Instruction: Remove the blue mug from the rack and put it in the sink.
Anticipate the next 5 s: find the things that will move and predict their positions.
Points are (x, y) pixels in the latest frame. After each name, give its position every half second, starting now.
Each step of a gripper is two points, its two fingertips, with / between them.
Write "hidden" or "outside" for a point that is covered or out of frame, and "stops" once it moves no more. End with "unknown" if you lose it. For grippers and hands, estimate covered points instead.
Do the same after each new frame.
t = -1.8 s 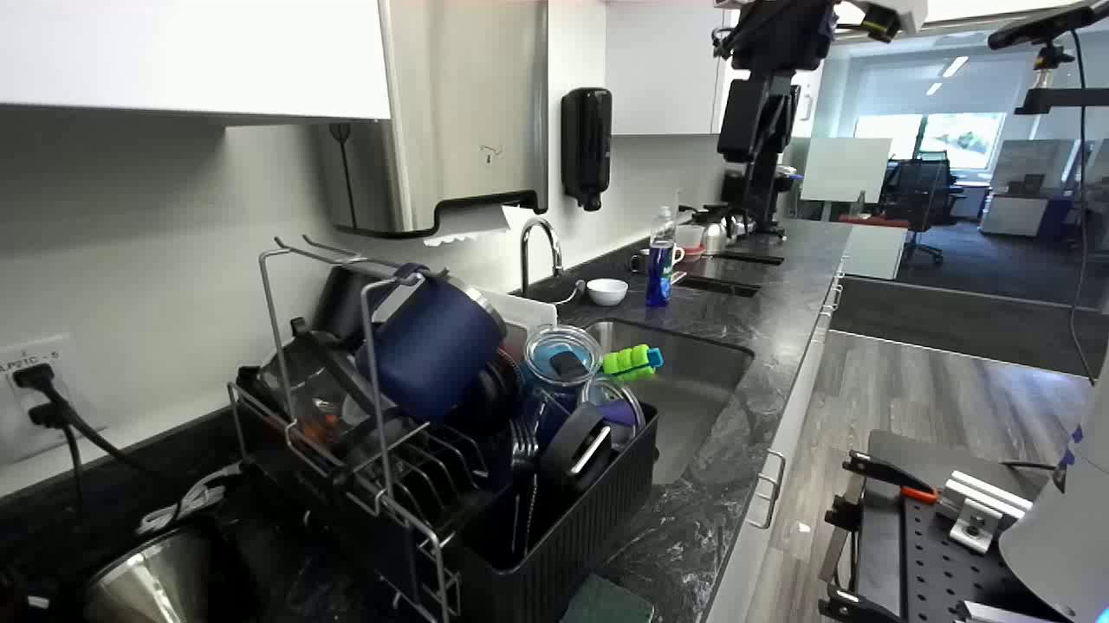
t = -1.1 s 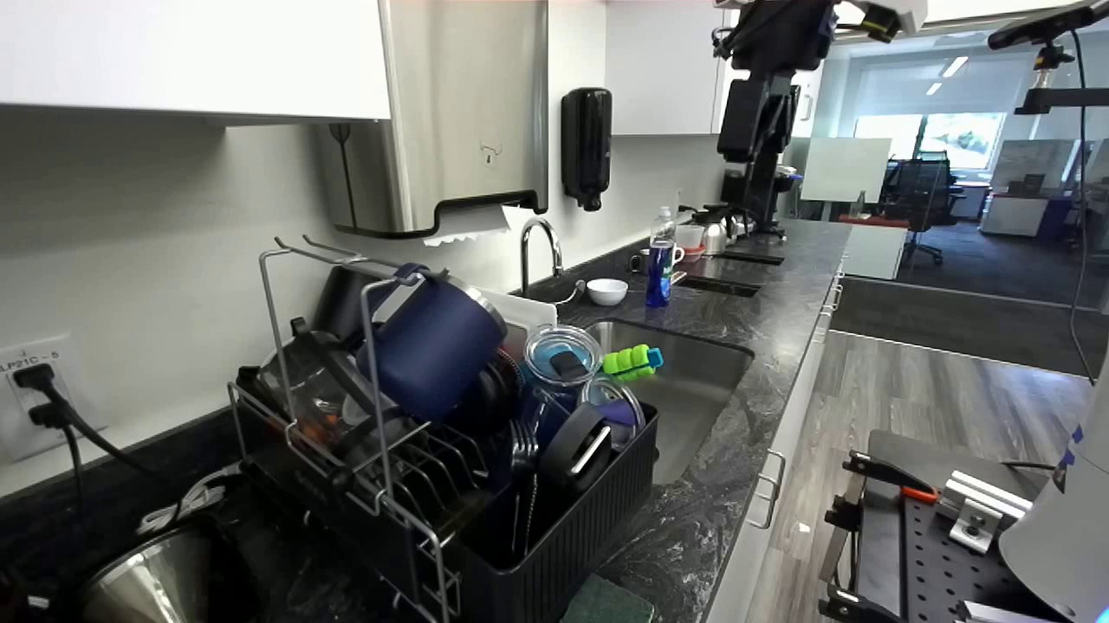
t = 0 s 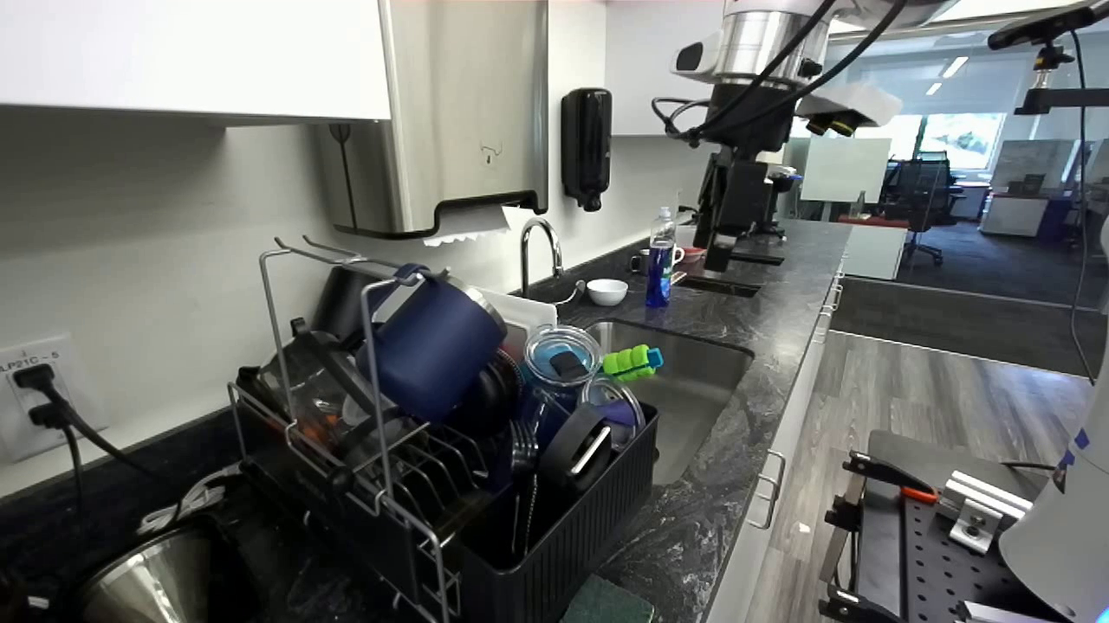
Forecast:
gripper: (700, 246)/(713, 268) (630, 262)/(664, 286) (593, 268)/(648, 286) (566, 274)/(622, 289) (555, 275)/(608, 291) (550, 277)/(605, 292) (524, 295)/(595, 315) (509, 314)/(583, 339) (493, 327)/(564, 356) (468, 316)/(533, 345) (452, 336)/(505, 362)

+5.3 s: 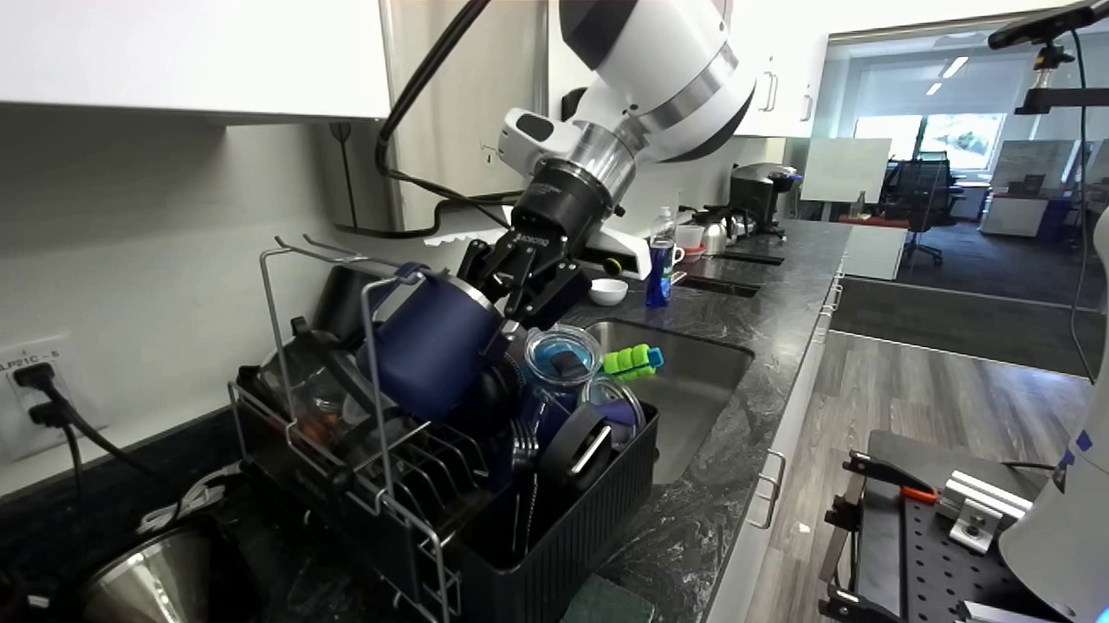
dark blue mug: (430, 343) (422, 339) (426, 324) (506, 316) (562, 302) (600, 267) (640, 239) (662, 251) (665, 263) (665, 272) (664, 280)
gripper: (456, 347)/(491, 364) (468, 356)/(473, 359) (476, 342)/(481, 344) (558, 331)/(565, 333) (618, 333)/(625, 336) (636, 260)/(642, 262) (668, 244)/(672, 245) (683, 256)/(686, 258) (683, 268)/(685, 269) (683, 267)/(685, 269) (678, 278)/(680, 279)

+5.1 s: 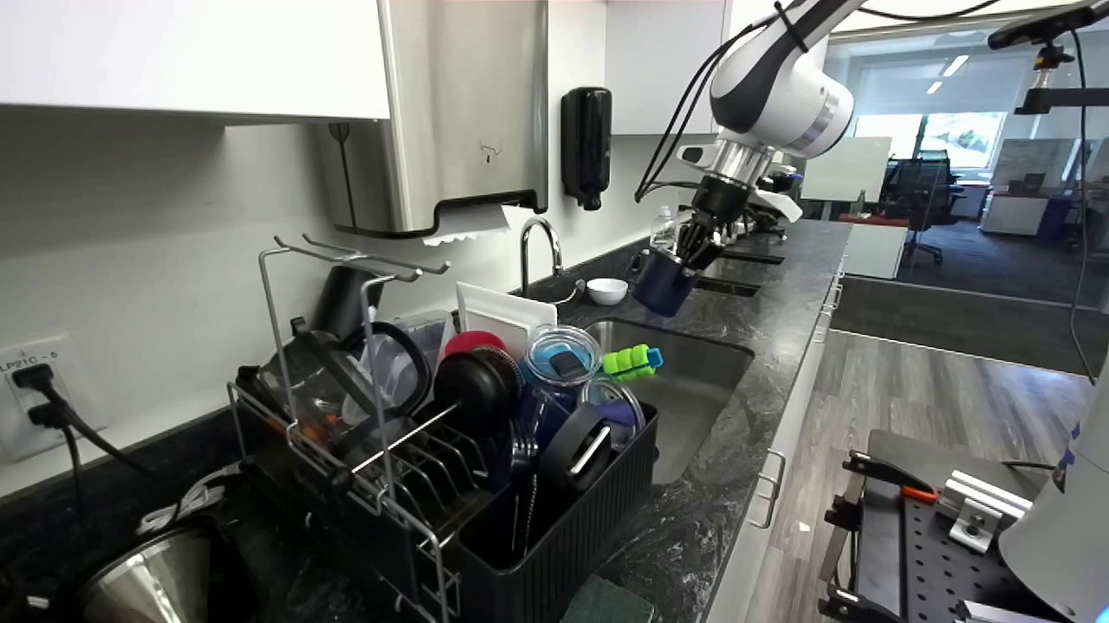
dark blue mug: (664, 282) (667, 308) (663, 328) (649, 339) (654, 348) (665, 366) (671, 384) (673, 391) stops
gripper: (678, 286)/(679, 287) (684, 316)/(685, 317) (667, 334)/(667, 336) (632, 343)/(632, 345) (647, 351)/(646, 352) (659, 368)/(658, 369) (667, 389)/(666, 390) (669, 396)/(668, 397) (665, 391)/(663, 395) (664, 376)/(655, 389) (652, 319)/(639, 335)

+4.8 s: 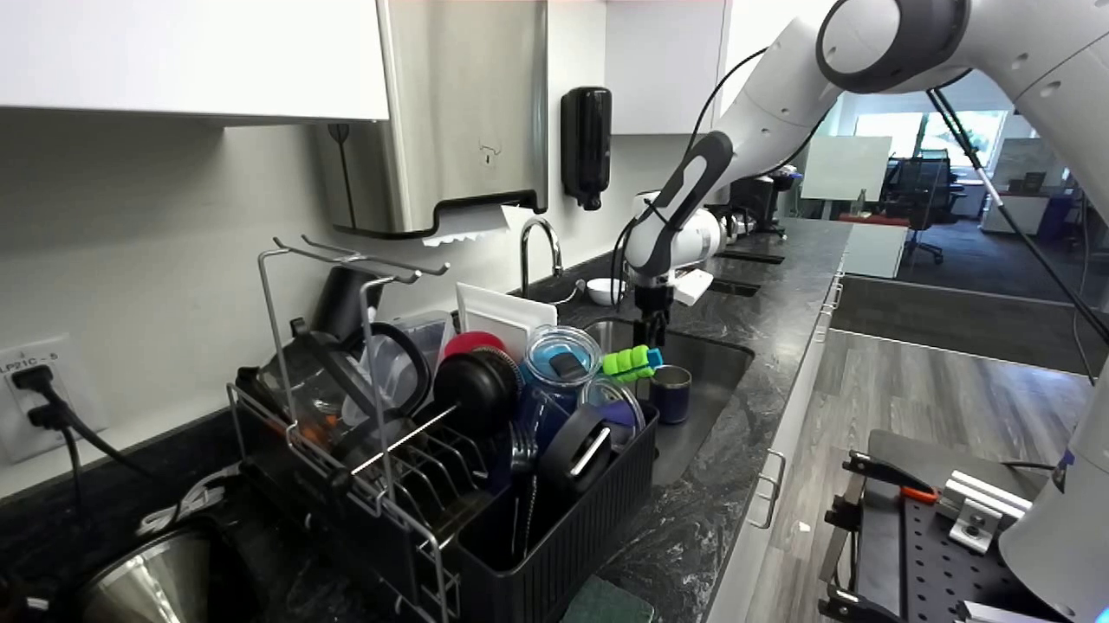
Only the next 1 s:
gripper: (659, 346)/(646, 363) (653, 282)/(637, 297) (679, 257)/(663, 268)

